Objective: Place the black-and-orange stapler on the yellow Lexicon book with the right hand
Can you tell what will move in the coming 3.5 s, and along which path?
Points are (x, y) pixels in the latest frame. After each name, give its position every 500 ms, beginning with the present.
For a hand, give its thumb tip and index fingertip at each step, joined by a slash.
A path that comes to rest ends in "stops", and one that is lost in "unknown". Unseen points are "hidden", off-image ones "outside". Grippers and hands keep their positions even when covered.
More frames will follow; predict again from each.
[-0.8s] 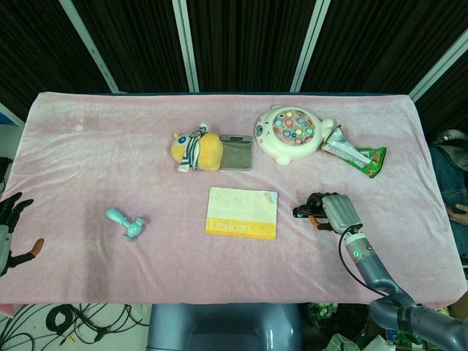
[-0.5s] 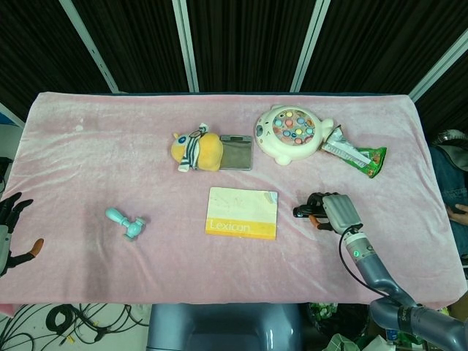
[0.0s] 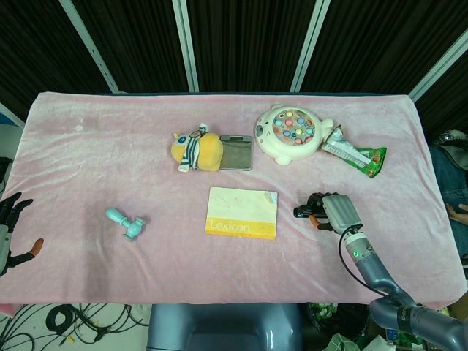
black stapler: (310, 212) (310, 210) (301, 210) (277, 209) (255, 208) (240, 206) stops
right robot hand: (311, 216)/(309, 204) (310, 214)/(308, 202) (302, 214)/(300, 201) (276, 214)/(275, 200) (253, 212)/(253, 199) (238, 210)/(237, 198) (237, 212)/(236, 188) (240, 216)/(237, 175)

